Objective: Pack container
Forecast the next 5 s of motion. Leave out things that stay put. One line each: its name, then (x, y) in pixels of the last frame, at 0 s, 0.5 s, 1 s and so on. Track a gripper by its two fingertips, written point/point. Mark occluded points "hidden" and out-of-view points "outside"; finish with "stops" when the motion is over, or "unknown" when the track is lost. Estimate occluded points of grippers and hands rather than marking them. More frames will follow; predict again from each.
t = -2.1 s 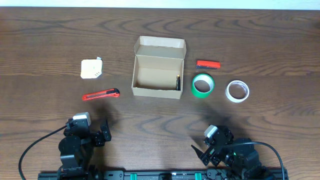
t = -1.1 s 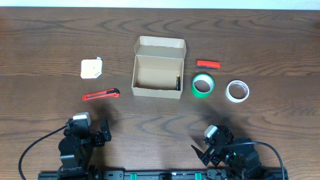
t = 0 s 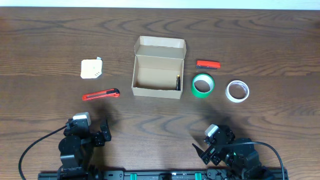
green tape roll: (202, 85) (202, 85) (202, 85) (202, 85) (202, 85) (187, 71) (171, 56) (154, 57) (150, 67) stops
robot's right gripper: (194, 144)/(211, 126) (191, 137)/(210, 120) (197, 116)/(217, 108) (203, 92)/(225, 91) (202, 84)/(220, 84) (209, 86)/(211, 86) (204, 45)/(204, 45) (163, 59)/(163, 59) (162, 64)/(162, 64) (161, 64)/(161, 64) (154, 69)/(164, 67)

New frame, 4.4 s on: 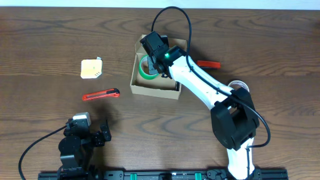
green tape roll: (149, 67) (150, 68) (150, 70) (151, 71) (147, 66) (146, 66) (146, 66) (146, 66) (148, 67) (151, 72) (152, 73)
robot's right gripper: (161, 64)/(161, 64) (153, 66)/(164, 65) (164, 76)/(164, 76) (162, 79)/(162, 79) (157, 73)/(157, 73) (156, 70)/(156, 70) (163, 64)/(164, 64) (172, 77)/(192, 81) (172, 85)/(185, 88) (184, 84)/(197, 86) (179, 82)/(198, 82)

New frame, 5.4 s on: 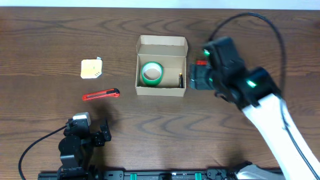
red stapler: (208, 64) (208, 64) (208, 64) (208, 64) (208, 64) (208, 64) (208, 64) (209, 62) (213, 40) (192, 52) (179, 66)
robot's right gripper: (192, 74)/(214, 73) (223, 80)/(251, 77) (215, 62)/(238, 48) (202, 58)/(219, 42) (207, 69)/(221, 54) (204, 71)/(215, 56) (203, 69)/(214, 55) (207, 63)/(209, 61) (212, 40)/(214, 39) (187, 55)/(190, 55) (179, 64)/(182, 64)

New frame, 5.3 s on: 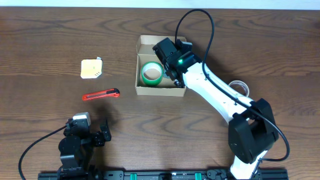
white tape roll: (237, 91) (237, 91) (237, 91) (237, 91) (237, 91) (237, 91) (232, 79) hidden hidden hidden hidden
robot's right gripper: (178, 70)/(181, 70) (175, 70)/(185, 70) (186, 55)/(200, 57) (232, 70)/(246, 77) (226, 82)/(237, 86) (224, 89)/(230, 91) (224, 78)/(224, 78) (169, 49)/(169, 49) (149, 68)/(149, 68) (143, 73)/(143, 73) (136, 73)/(147, 65)

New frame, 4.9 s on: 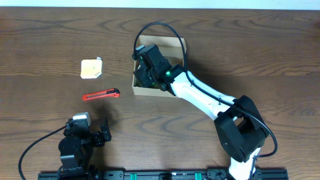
robot's left gripper: (82, 119)/(106, 117) (82, 119)/(106, 117) (82, 119)/(106, 117) (79, 119)/(104, 116) (80, 110)/(105, 108) (66, 93)/(94, 90) (70, 72)/(96, 72) (77, 67)/(100, 70) (78, 64)/(100, 67) (82, 69)/(103, 71) (84, 69)/(102, 71)
robot's right gripper: (136, 74)/(148, 67) (160, 57)/(173, 51) (205, 61)/(220, 60) (200, 66)/(219, 63) (195, 72)/(218, 66) stops

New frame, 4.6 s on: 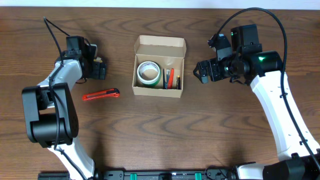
yellow sticky note pack: (91, 68) (91, 67) (91, 63) (96, 53) (131, 41) hidden hidden hidden hidden (150, 75) (150, 75)
robot's left gripper: (82, 69)/(103, 72) (85, 69)/(101, 71) (86, 69)/(99, 71) (91, 48)/(105, 50) (123, 38)/(137, 43) (151, 53)/(163, 58) (147, 55)/(161, 61) (144, 58)/(159, 65) (142, 57)/(160, 67) (141, 59)/(157, 69) (100, 61)/(123, 60)

